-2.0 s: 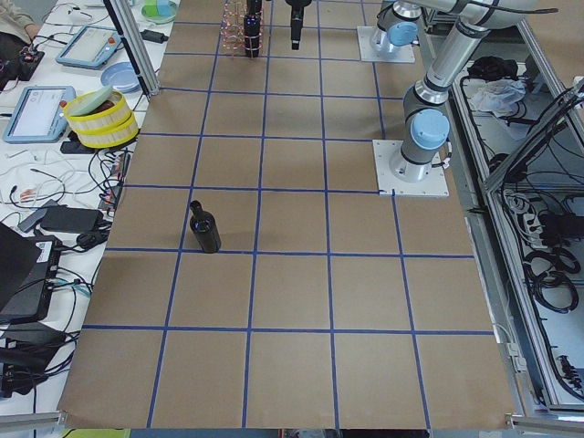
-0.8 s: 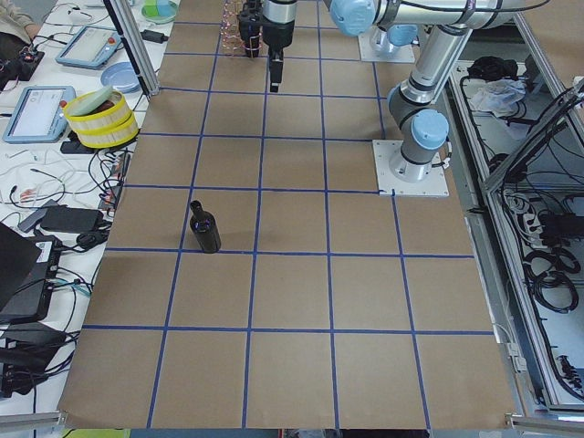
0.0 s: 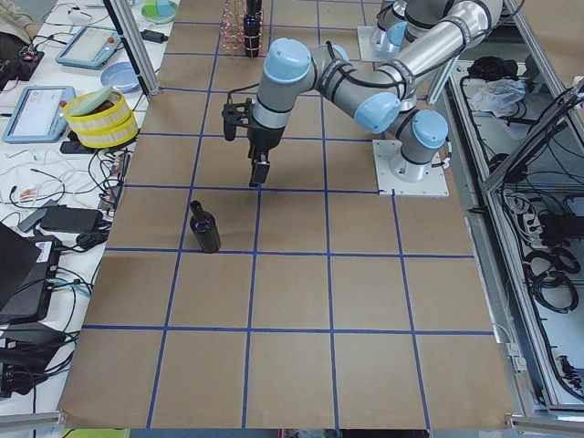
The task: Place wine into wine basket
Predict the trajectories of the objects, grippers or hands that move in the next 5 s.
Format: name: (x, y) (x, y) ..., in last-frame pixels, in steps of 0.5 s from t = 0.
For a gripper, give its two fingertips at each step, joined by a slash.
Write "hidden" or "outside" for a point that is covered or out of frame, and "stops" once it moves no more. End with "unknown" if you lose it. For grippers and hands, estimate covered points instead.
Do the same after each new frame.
dark wine bottle: (205, 229) (205, 229) (205, 229) (205, 229) (205, 229) (205, 229) (205, 229) (205, 229) (205, 229) (207, 222) (213, 202)
robot's left gripper: (255, 183)/(253, 157) (227, 216)/(230, 190) (211, 224)/(216, 197) (201, 226)/(207, 199) (194, 224)/(201, 198) (191, 224)/(198, 200) (190, 223)/(196, 202) (190, 222)/(195, 204) (191, 220)/(194, 207) (192, 218)/(194, 208) (196, 215)/(198, 206)

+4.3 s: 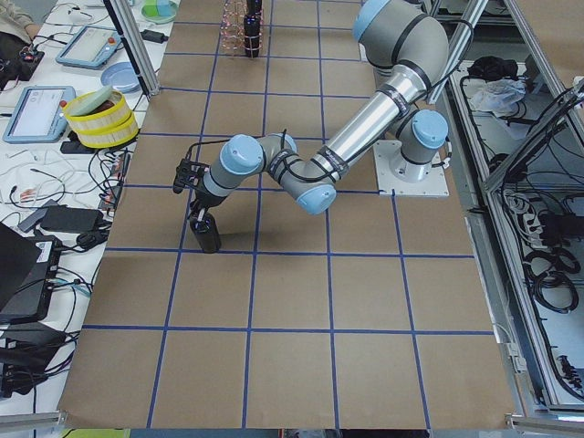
dark wine bottle: (205, 229) (211, 209) (217, 188) (223, 168) (242, 127) (266, 100) (283, 94) (287, 95) stops
robot's left gripper: (191, 219)/(194, 208) (195, 216)/(197, 207) (197, 201)/(199, 192) (209, 151)/(211, 143) (233, 99)/(233, 92) (259, 72)/(258, 65) (273, 79)/(273, 73) (275, 83)/(274, 78) (280, 78)/(279, 73) stops
robot's right gripper: outside outside outside outside outside outside outside outside outside (275, 1)/outside (276, 5)/outside

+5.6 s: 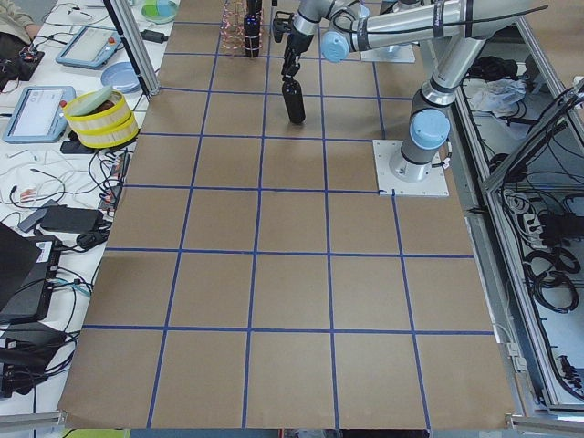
dark wine bottle: (293, 99) (288, 98) (283, 97) (279, 97) stops
robot's left gripper: (284, 81)/(283, 76) (280, 79)/(279, 73) (274, 79)/(273, 73) (272, 79)/(271, 74) (270, 79)/(269, 74) (270, 80)/(269, 75) stops

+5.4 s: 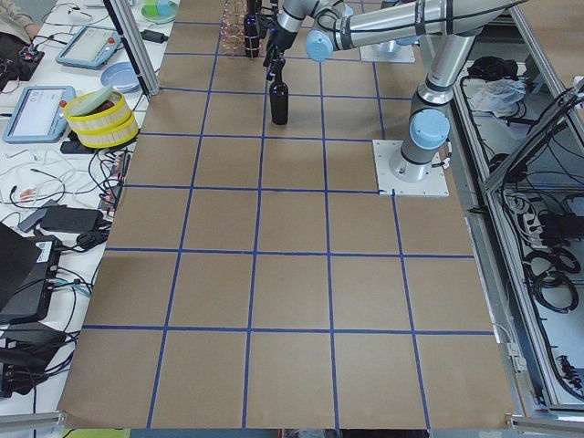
robot's left gripper: (268, 77)/(265, 63) (271, 64)/(268, 49) (274, 75)/(273, 57) (276, 95)/(273, 74) (273, 108)/(274, 85) (273, 118)/(273, 95) stops
robot's right gripper: (277, 15)/(281, 2) (277, 27)/(281, 14) (283, 36)/(285, 23) (286, 48)/(287, 35) (287, 67)/(289, 53) (287, 81)/(288, 66) (286, 84)/(287, 68) (284, 84)/(286, 69) (284, 83)/(285, 76) (283, 81)/(284, 76) (277, 47)/(278, 42)

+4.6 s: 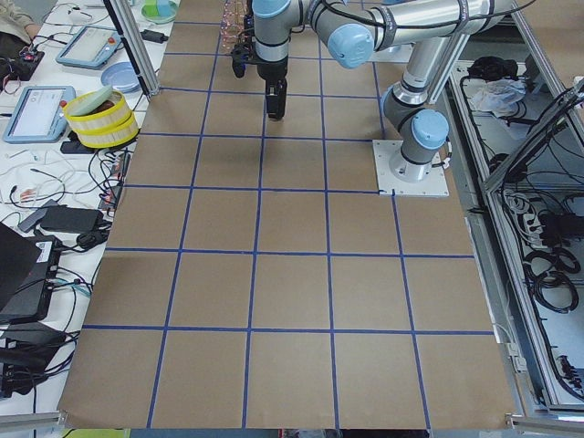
dark wine bottle: (276, 95) hidden hidden hidden hidden hidden (253, 12) (253, 13) (253, 15) stops
robot's left gripper: (273, 117)/(273, 94) (273, 117)/(273, 93) (273, 116)/(273, 92) (273, 107)/(273, 84) (277, 82)/(275, 61) (282, 61)/(281, 42) (277, 57)/(275, 38) (270, 58)/(270, 39) stops
robot's right gripper: (282, 78)/(283, 73) (275, 35)/(276, 30) outside outside outside outside outside outside outside outside outside

